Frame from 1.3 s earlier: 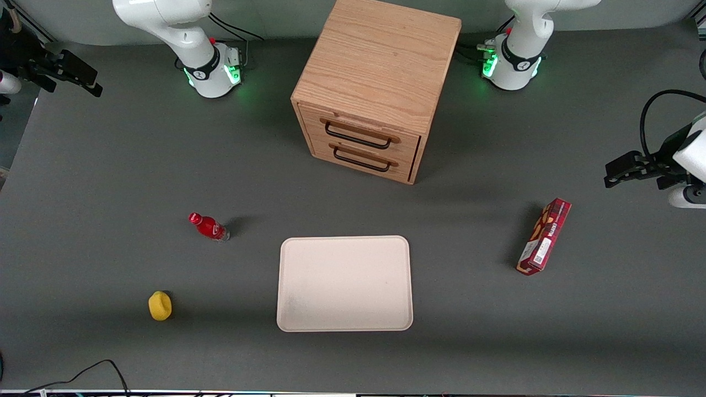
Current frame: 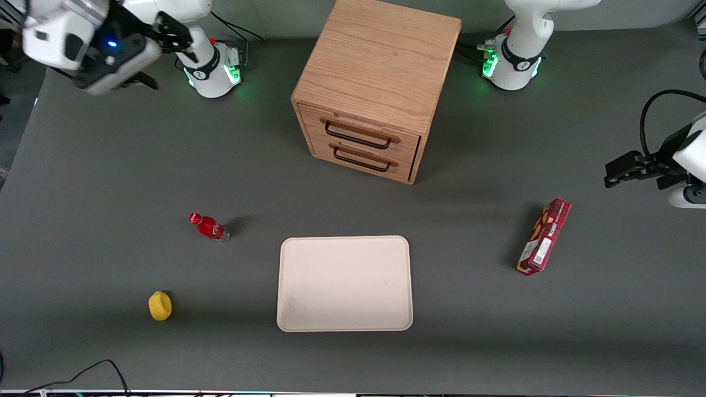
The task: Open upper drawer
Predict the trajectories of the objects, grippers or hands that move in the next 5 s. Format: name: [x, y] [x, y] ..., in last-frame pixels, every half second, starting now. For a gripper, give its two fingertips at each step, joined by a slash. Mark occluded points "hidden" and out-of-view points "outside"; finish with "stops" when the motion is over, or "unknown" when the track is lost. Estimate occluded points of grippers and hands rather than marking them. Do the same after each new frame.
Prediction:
wooden upper drawer with black handle: [372, 90] [372, 90] [372, 90] [372, 90] [372, 90] [368, 103] [359, 126] [353, 141] [350, 150] [345, 164] [341, 176]
gripper: [157, 84]/[194, 60] [269, 126]/[295, 94] [325, 168]/[345, 137] [341, 169]/[358, 140] [344, 165]/[361, 136] [340, 176]/[357, 147] [327, 206]/[345, 179] [318, 220]/[338, 193] [314, 229]/[334, 203] [307, 246]/[328, 220] [296, 260]/[317, 234]

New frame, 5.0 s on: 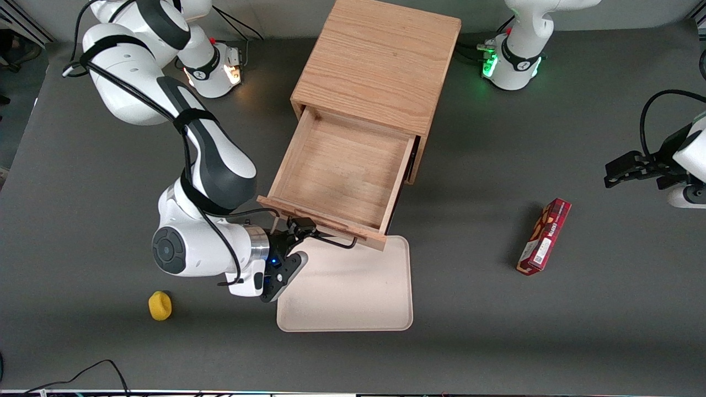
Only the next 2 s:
gripper: [296, 260]/[317, 233] [264, 252]/[292, 221] [210, 188]/[257, 182] [96, 109]/[144, 122] [82, 114]/[119, 122]

